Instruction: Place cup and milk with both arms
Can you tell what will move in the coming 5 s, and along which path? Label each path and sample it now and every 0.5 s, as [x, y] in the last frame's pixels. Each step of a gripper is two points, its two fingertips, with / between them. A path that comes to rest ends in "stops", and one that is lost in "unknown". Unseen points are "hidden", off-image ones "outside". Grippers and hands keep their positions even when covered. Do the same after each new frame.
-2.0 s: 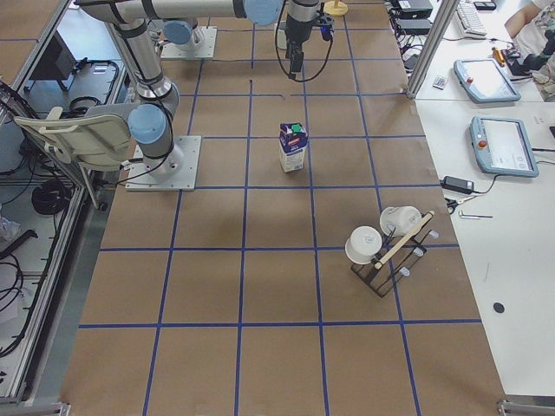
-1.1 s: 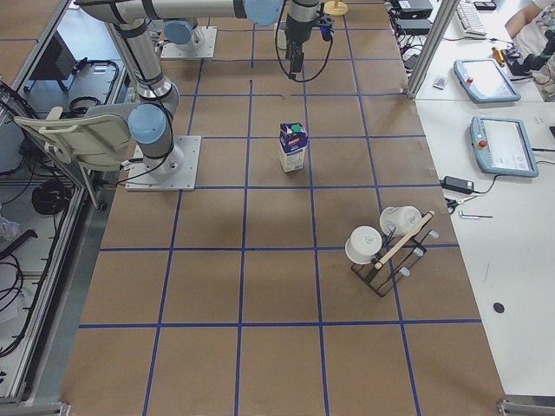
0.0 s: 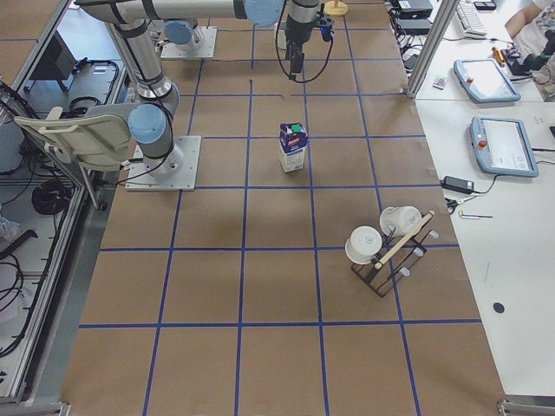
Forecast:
right gripper: [296, 74]/[292, 68] [296, 74]/[293, 69] [297, 75]/[293, 69] [302, 92]/[298, 86] [306, 107]/[300, 100] [305, 118]/[297, 110] [305, 128]/[295, 120] [303, 135]/[293, 126] [301, 136]/[292, 127] stops
left gripper: outside outside outside outside outside outside outside [287, 37]/[287, 33] [278, 48]/[278, 45] [270, 60]/[270, 56] [268, 67]/[268, 63]

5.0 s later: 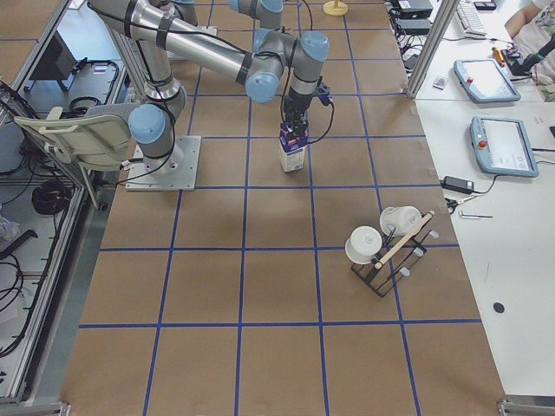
blue and white milk carton: [293, 147] [298, 138] [298, 126] [286, 108] [278, 94] stops
right gripper: [297, 137]/[291, 129] [301, 126]/[295, 119] [300, 113]/[295, 106] [288, 94]/[285, 87] [279, 80]/[277, 73] [277, 78]/[276, 72] [276, 76]/[275, 70] [275, 75]/[274, 68] [277, 75]/[277, 67] [286, 76]/[285, 68] [294, 78]/[294, 69]
left gripper: [268, 67]/[268, 63] [266, 74]/[266, 70] [265, 79]/[265, 75] outside outside outside outside outside outside outside outside

